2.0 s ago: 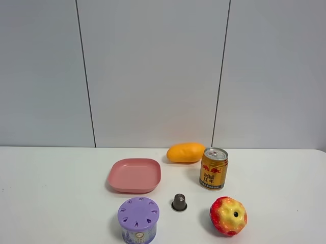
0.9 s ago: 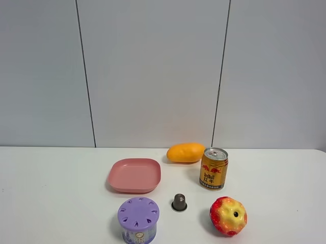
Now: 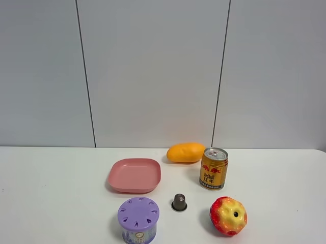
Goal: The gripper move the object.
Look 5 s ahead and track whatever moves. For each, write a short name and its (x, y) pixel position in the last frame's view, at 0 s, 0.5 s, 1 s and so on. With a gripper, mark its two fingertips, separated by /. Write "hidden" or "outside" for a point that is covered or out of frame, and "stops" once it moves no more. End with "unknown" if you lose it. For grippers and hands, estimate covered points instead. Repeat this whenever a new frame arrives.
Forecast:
red and yellow dimpled ball: (228, 216) (228, 216) (228, 216) (228, 216) (228, 216) (228, 216) (228, 216) (228, 216) (228, 216) (228, 216) (226, 198)
black robot gripper: outside outside outside (253, 139)/(295, 142) (215, 189)/(259, 179) (210, 201)/(253, 190) (206, 214)/(248, 202) (203, 217)/(244, 205) (202, 215)/(243, 204) (203, 220)/(243, 208) (202, 203)/(242, 192)

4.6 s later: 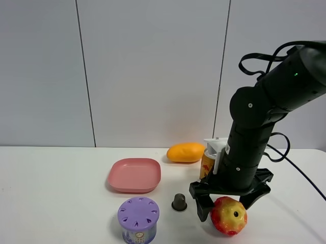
red and yellow dimpled ball: (228, 216) (226, 196) (224, 176) (222, 155) (162, 108) (142, 134) (138, 162) (138, 165) (136, 163) (135, 163) (136, 166)
black robot gripper: (203, 221)/(243, 208) (202, 200)/(242, 190) (201, 180)/(240, 171) (199, 159)/(238, 152) (142, 112)/(178, 107) (125, 140)/(156, 134) (124, 168)/(151, 160) (125, 173)/(151, 163) (123, 171)/(149, 160) (123, 159)/(150, 149) (125, 140)/(156, 130)

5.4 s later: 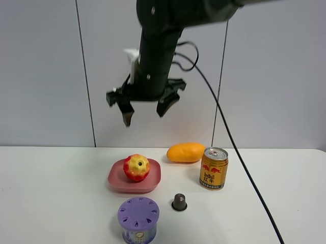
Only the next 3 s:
black robot gripper: (127, 126)/(160, 116) (188, 91)/(227, 85) (234, 64)/(278, 62) outside outside outside outside

